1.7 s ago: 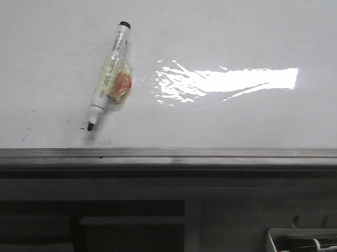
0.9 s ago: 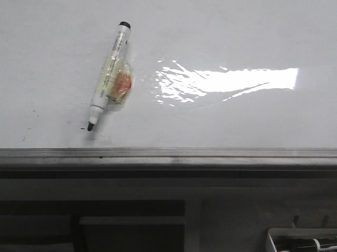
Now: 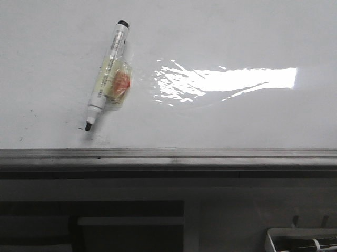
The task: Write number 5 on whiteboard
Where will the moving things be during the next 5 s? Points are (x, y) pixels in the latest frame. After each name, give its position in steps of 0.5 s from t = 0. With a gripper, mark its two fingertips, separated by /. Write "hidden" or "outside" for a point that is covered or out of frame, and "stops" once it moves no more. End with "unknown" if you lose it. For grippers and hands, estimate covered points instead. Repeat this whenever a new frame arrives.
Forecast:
white marker with taped red magnet: (109, 76) (109, 76) (112, 80) (115, 85) (118, 90) (140, 108) (140, 108) (139, 103) (139, 99) (149, 86) (196, 46)
robot's left gripper: outside outside (11, 92)/(32, 87) (84, 108)/(110, 106) (106, 130)/(112, 131) (93, 145)/(93, 156) (93, 145)/(92, 156) (92, 147)/(91, 158) (91, 148)/(91, 158) (66, 32)/(76, 57) outside
robot's right gripper: outside outside outside outside outside (224, 43)/(247, 34) (148, 29)/(181, 24) (144, 63)/(166, 55) (148, 64)/(158, 60) (161, 15)/(171, 15) outside

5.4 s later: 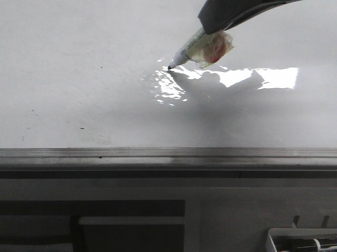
white marker with taped red magnet: (207, 33) (199, 42) (204, 54) (219, 63) (208, 96) (202, 69) (197, 43) (208, 35) (229, 31) hidden (140, 39)
robot's right gripper: outside (210, 8)/(219, 7) (213, 25)/(221, 24) (252, 25)/(261, 24) (204, 61)/(214, 61) (217, 0)/(226, 0) (206, 5)/(215, 5) (214, 8)/(223, 8) (244, 3)/(254, 2) outside outside

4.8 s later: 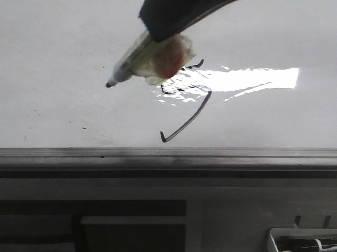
white marker with taped red magnet: (154, 38) (120, 40) (110, 80) (114, 91) (117, 74) (103, 47) (105, 54) (106, 60) (100, 62) (96, 60) (96, 60)
robot's left gripper: outside (41, 43)/(20, 67) (98, 92)/(90, 123) (101, 116)/(98, 128) (111, 86)/(115, 90) (102, 75)/(109, 74) (106, 89)/(113, 87) (101, 94)/(127, 87) (59, 51)/(101, 28) outside outside
robot's right gripper: outside outside (122, 26)/(134, 22) (124, 36)/(136, 32) outside outside stops

